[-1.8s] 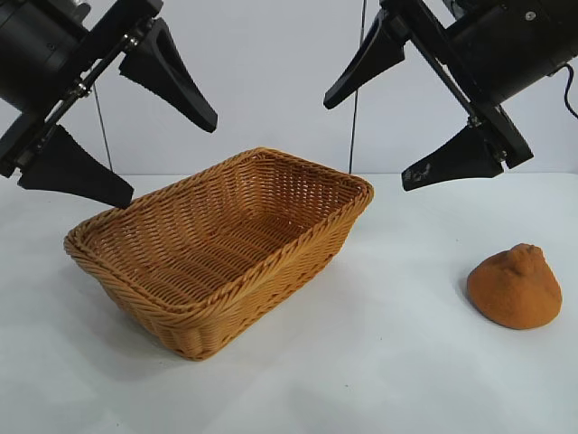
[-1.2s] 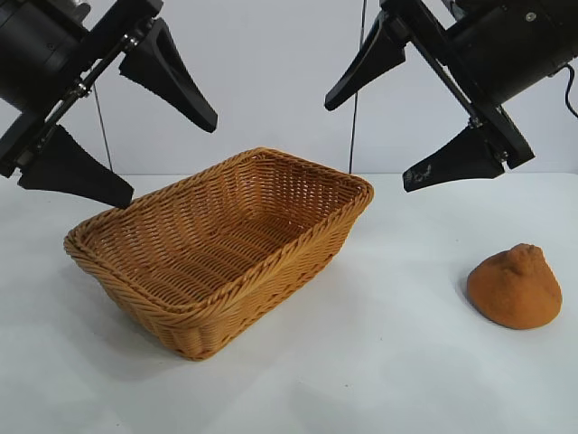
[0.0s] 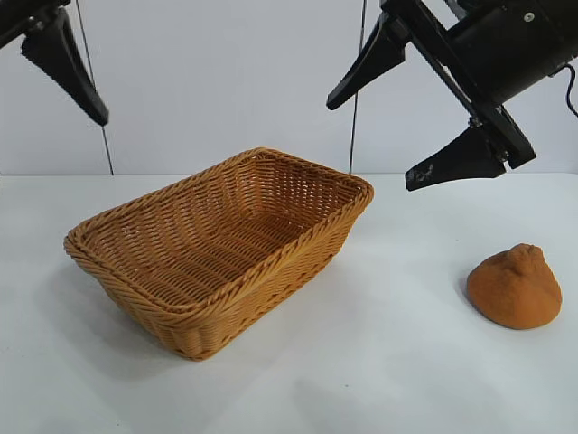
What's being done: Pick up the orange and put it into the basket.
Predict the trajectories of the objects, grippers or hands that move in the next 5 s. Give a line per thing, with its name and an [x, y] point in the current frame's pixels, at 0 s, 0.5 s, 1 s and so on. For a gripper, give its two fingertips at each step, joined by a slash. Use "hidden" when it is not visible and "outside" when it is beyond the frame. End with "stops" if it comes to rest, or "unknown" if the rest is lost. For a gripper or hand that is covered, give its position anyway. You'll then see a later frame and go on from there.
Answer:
woven wicker basket: [219, 249] [219, 249] [219, 249] [220, 249] [231, 245] [240, 208] [245, 209] [260, 231] [262, 253] [264, 269] [264, 269]
robot's left gripper: [8, 178]/[81, 135] [28, 205]/[108, 160] [78, 293]/[144, 254] [102, 326]/[159, 291] [126, 304]/[134, 299] [115, 216]/[123, 212] [110, 215]/[118, 212] [140, 233]/[148, 231] [146, 270]/[153, 269] [123, 272]/[175, 259] [57, 157]/[114, 155]

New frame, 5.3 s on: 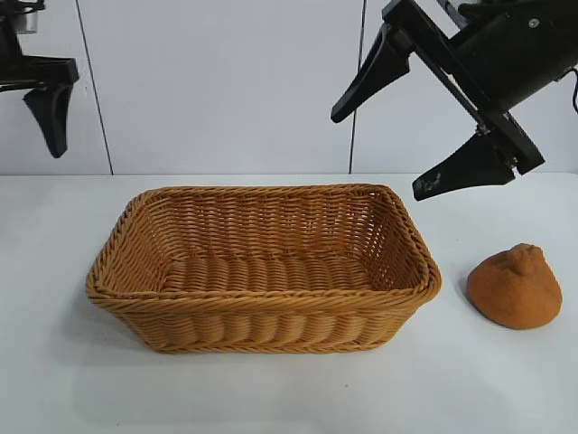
orange with knobbed top: [514, 288] [514, 288] [514, 288] [514, 288] [514, 288] [514, 288] [514, 288] [514, 288] [514, 287] [513, 274] [516, 189]
robot's left gripper: outside/[40, 154] outside/[7, 151] outside outside stops
robot's right gripper: [352, 144]/[402, 191] [352, 144]/[403, 191] [352, 145]/[404, 192] [352, 145]/[404, 192] [352, 147]/[404, 193] [370, 128]/[426, 168] [463, 153]/[530, 171] [506, 158]/[573, 177] [487, 272]/[552, 286] [520, 305]/[524, 306] [533, 197]/[537, 198]

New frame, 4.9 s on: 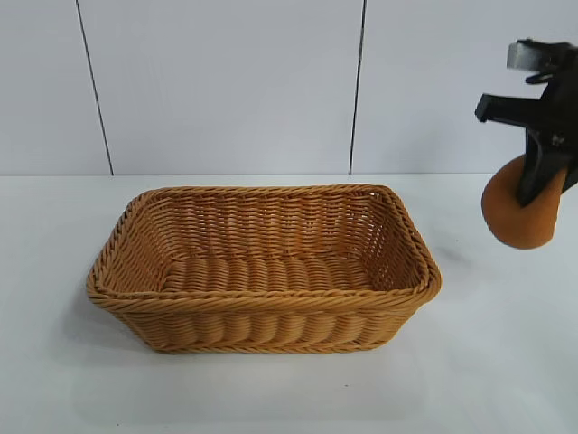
orange with knobbed top: [522, 202] [469, 129] [309, 126] [267, 236] [266, 250] [266, 261] stops
robot's right gripper: [533, 217]/[537, 218] [480, 141]/[484, 143] [307, 134]/[311, 135] [268, 254]/[272, 254] [239, 239]/[290, 246] [303, 160]/[356, 152] [417, 145]/[469, 141] [558, 144]/outside outside outside outside

